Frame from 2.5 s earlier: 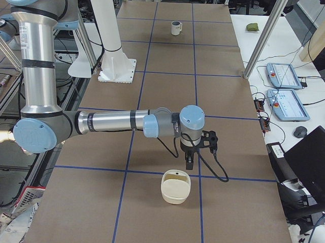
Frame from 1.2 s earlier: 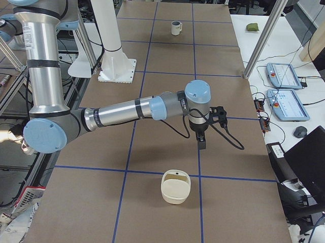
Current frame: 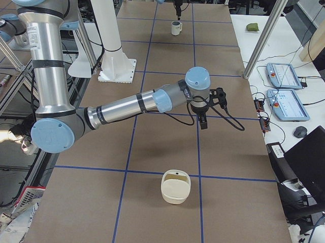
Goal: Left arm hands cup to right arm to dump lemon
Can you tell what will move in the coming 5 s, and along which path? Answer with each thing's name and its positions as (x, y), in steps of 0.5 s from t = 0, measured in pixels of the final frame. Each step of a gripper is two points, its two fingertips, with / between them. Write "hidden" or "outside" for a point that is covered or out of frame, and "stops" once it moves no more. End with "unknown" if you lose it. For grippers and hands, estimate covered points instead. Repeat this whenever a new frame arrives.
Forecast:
white mug: (176, 28) (176, 28) (176, 28) (177, 28) (182, 27) (191, 29) (203, 34) (207, 36) (206, 37) (205, 36) (203, 34)
robot's left gripper: (177, 16)/(178, 20) (176, 19)/(176, 24) (176, 22)/(176, 25) (176, 24)/(176, 24) (179, 22)/(179, 23) (190, 24)/(191, 25) (202, 31)/(202, 31) (207, 36)/(207, 36) (205, 36)/(206, 36) (202, 32)/(202, 33) (200, 31)/(200, 31)
robot's right gripper: (199, 111)/(203, 127) (201, 103)/(206, 119) (202, 101)/(206, 117) (203, 98)/(208, 113) (205, 91)/(211, 105) (208, 81)/(216, 93) (207, 68)/(217, 77) (199, 49)/(208, 54) (187, 40)/(195, 44) (184, 35)/(193, 40) (184, 35)/(192, 40)

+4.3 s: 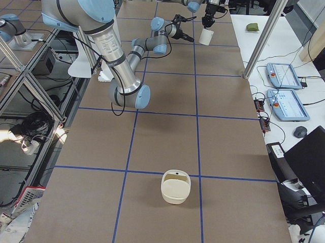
white mug: (206, 37) (204, 35) (201, 33) (198, 34) (194, 35) (192, 36) stops
robot's left gripper: (204, 34)/(204, 34) (201, 31)/(201, 31) (199, 31)/(199, 31) (197, 32)/(197, 32) (192, 32)/(192, 33) (189, 35)/(189, 35) stops

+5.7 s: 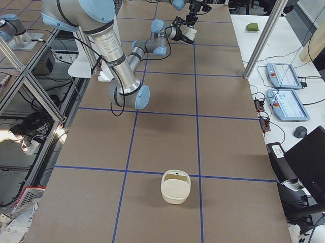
white mug: (189, 35) (193, 40) (196, 46) (197, 59) (194, 77) (189, 97) (181, 122) (179, 140) (180, 147) (181, 152) (179, 156)
robot's left gripper: (187, 32)/(188, 33) (186, 29)/(191, 31) (193, 24)/(198, 25) (198, 22)/(204, 23) (204, 22)/(208, 24) stops
robot's right gripper: (185, 38)/(193, 43) (186, 39)/(193, 43) (193, 49)/(199, 55) (195, 62)/(200, 69) (189, 76)/(193, 86) (183, 98)/(187, 111) (177, 118)/(180, 133) (175, 131)/(176, 146) (179, 137)/(175, 151) (182, 140)/(175, 149) (186, 147)/(177, 152)

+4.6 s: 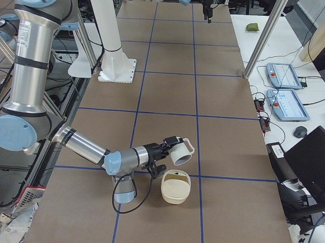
white mug: (181, 152) (179, 157) (177, 161) (175, 165) (178, 161) (180, 158) (182, 155) (183, 154) (183, 152) (183, 149) (188, 141)
robot's right gripper: (183, 140)/(176, 149) (186, 148)/(177, 152) (183, 156)/(174, 155) (183, 160)/(173, 155) (185, 158)/(174, 152) (188, 156)/(177, 148) (192, 150)/(180, 143) (191, 147)/(179, 145) (188, 141)/(178, 145) (183, 137)/(177, 148) (180, 132)/(179, 148)

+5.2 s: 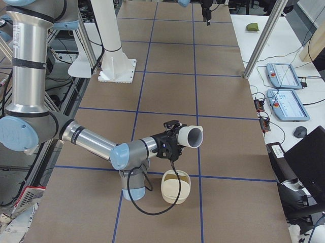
white mug: (190, 137) (209, 118) (223, 100) (225, 79) (215, 56) (207, 45) (199, 43) (195, 41) stops
robot's left gripper: (205, 23)/(208, 27) (204, 23)/(207, 26) (203, 22)/(205, 25) (202, 22)/(205, 26) (202, 24)/(206, 27) (196, 28)/(201, 29) (193, 28)/(199, 28) (193, 28)/(198, 29) (190, 30)/(195, 31) (189, 34)/(193, 35) (190, 36)/(192, 37)
robot's right gripper: (186, 126)/(187, 143) (209, 110)/(213, 127) (223, 101)/(230, 113) (220, 80)/(227, 87) (213, 57)/(218, 62) (203, 47)/(207, 50) (197, 46)/(200, 49) (193, 45)/(197, 47) stops

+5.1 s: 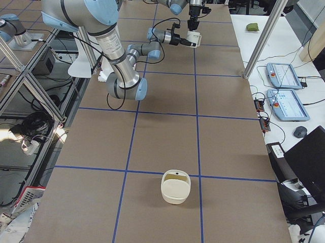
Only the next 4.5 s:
white mug: (193, 39) (193, 39) (196, 36) (205, 29) (215, 21) (207, 20) (196, 20) (187, 21) (182, 24) (177, 27)
robot's left gripper: (190, 37)/(192, 37) (189, 38)/(190, 38) (190, 37)/(191, 37) (198, 26)/(199, 27) (211, 19)/(211, 19) (211, 18)/(211, 18) (197, 16)/(197, 17) (185, 15)/(185, 15) (178, 20)/(178, 20) (176, 22)/(176, 23)
robot's right gripper: (193, 43)/(196, 45) (193, 43)/(196, 45) (192, 43)/(195, 45) (192, 43)/(195, 45) (193, 38)/(198, 41) (204, 51)/(211, 57) (212, 64)/(218, 74) (205, 76)/(211, 87) (194, 84)/(199, 96) (194, 85)/(199, 96)

